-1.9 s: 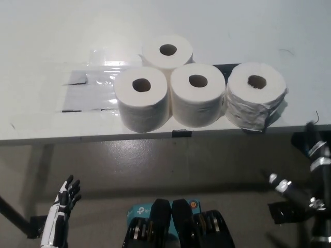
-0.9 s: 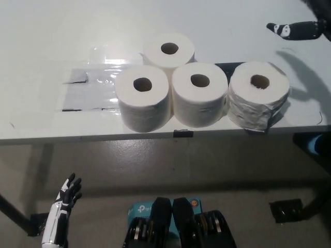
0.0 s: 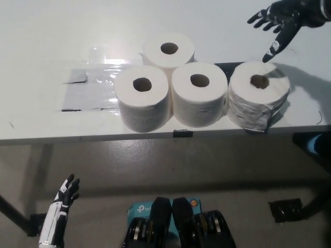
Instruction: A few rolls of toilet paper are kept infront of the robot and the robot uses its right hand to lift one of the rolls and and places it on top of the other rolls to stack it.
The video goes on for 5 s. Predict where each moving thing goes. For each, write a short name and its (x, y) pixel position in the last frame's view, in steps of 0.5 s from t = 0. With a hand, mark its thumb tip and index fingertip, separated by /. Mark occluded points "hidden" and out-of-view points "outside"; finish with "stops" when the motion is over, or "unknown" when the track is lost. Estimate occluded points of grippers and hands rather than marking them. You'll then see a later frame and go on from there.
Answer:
wrinkled toilet paper roll: (257, 96) (257, 96) (257, 96) (257, 96) (257, 96) (257, 96) (257, 96) (258, 97) (261, 98) (270, 91) (297, 79)
right robot hand: (264, 61)/(248, 22) (269, 73)/(251, 36) (269, 78)/(251, 41) (266, 77)/(249, 38) (264, 77)/(247, 39) (262, 80)/(244, 48) (261, 86)/(246, 56) (260, 88)/(249, 65) (263, 85)/(256, 73) (279, 87)/(272, 78) (311, 83)/(303, 85)

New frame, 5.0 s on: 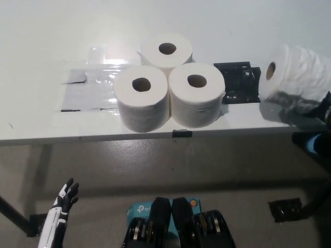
wrinkled toilet paper roll: (297, 79) (291, 22) (253, 8) (218, 24) (200, 32) (200, 36) (199, 41) (188, 48) (184, 50) (174, 51) (172, 51)
left robot hand: (67, 195)/(72, 178) (65, 197)/(71, 180) (65, 197)/(71, 181) (64, 196)/(70, 180) (65, 195)/(71, 179) (66, 194)/(71, 178) (67, 193)/(73, 177) (68, 192)/(74, 175) (69, 191)/(75, 174) (70, 190)/(76, 174) (72, 183)/(78, 166)
right robot hand: (311, 83)/(303, 85) (303, 28)/(290, 36) (267, 17)/(256, 18) (236, 27)/(228, 13) (216, 28)/(204, 10) (214, 26)/(202, 7) (208, 30)/(197, 8) (195, 37)/(186, 12) (188, 36)/(177, 8) (175, 22)/(165, 1) outside

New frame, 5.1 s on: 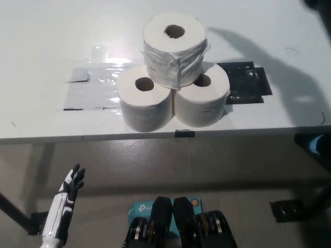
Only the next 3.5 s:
left robot hand: (72, 181)/(79, 164) (78, 159)/(84, 142) (80, 153)/(86, 137) (81, 149)/(87, 132) (77, 135)/(83, 118) (74, 165)/(80, 148) (74, 175)/(81, 158) (71, 184)/(78, 167)
right robot hand: outside outside (263, 104)/(273, 48) (269, 172)/(287, 114) (252, 165)/(293, 94) (234, 187)/(260, 138) (235, 197)/(260, 158) (232, 197)/(254, 160)

